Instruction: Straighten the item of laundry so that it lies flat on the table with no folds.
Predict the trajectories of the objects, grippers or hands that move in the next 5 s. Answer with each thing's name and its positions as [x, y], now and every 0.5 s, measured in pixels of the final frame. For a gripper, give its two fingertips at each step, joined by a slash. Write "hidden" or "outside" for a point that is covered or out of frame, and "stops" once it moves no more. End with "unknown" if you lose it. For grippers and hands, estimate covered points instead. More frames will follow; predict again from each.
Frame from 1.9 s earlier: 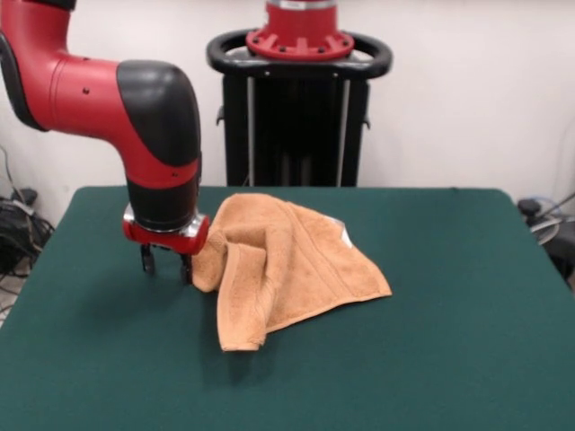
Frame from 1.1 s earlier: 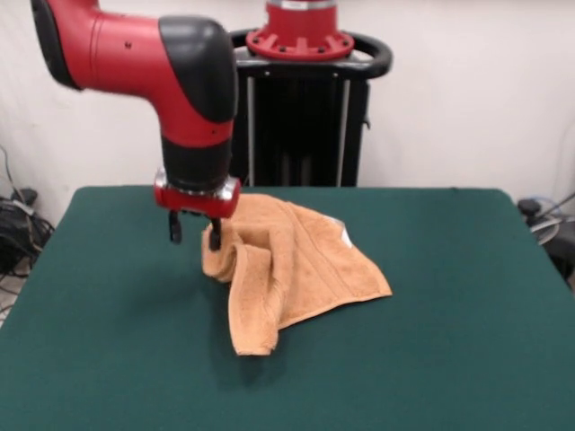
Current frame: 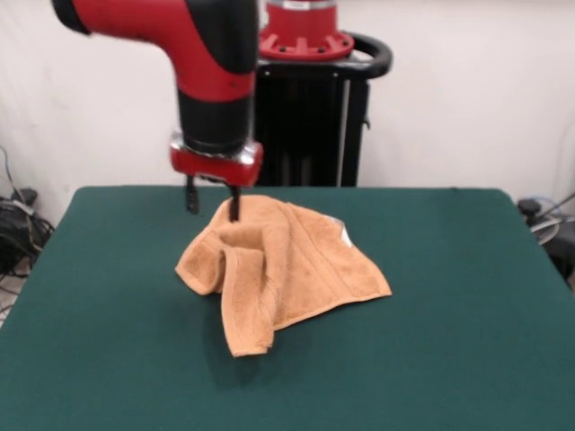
orange towel: [279, 263] [281, 263] [286, 265] [284, 266] [283, 267] [282, 267] [280, 267] [280, 267] [287, 269] [346, 277] [391, 284]
gripper: [230, 216]/[202, 211] [287, 246]/[261, 243] [331, 263]/[304, 262] [372, 266]/[345, 265] [389, 281]/[363, 280] [383, 285]/[363, 282] [368, 284]/[368, 284] [369, 283]/[369, 283] [382, 282]/[382, 282] [463, 266]/[463, 266] [523, 240]/[523, 240]

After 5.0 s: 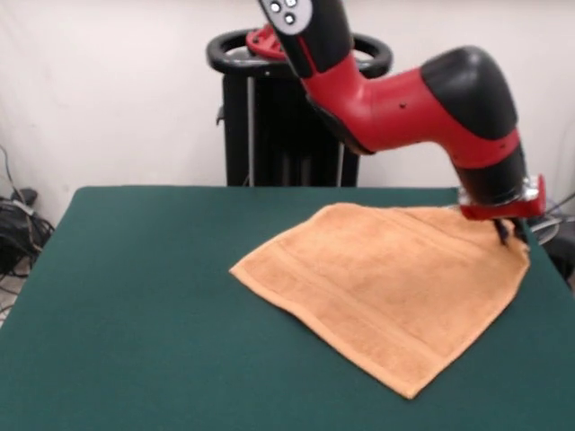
orange towel: [391, 284] [402, 282] [409, 281] [409, 281] [409, 281] [408, 283] [407, 283] [406, 285] [405, 287] [399, 316] [395, 340]
gripper: [523, 240]/[523, 240] [546, 239]/[545, 239] [561, 238]/[531, 240] [522, 231]/[491, 231] [481, 279]/[447, 275] [429, 347]/[397, 340] [424, 355]/[391, 349] [393, 353]/[392, 353] [391, 354]/[391, 354] [388, 388]/[388, 388] outside

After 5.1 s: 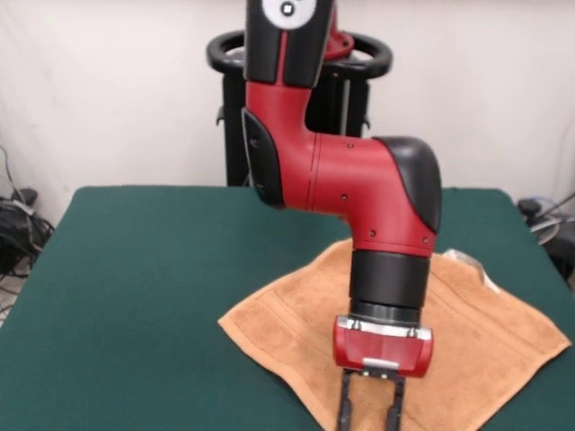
gripper: outside [380, 403]/[344, 396] [386, 322]/[348, 315] [367, 281]/[332, 273] [329, 264]/[303, 253] [338, 236]/[323, 221] [365, 208]/[351, 192] [336, 235]/[323, 220] [354, 249]/[340, 234] [406, 254]/[389, 239] [420, 260]/[404, 244]

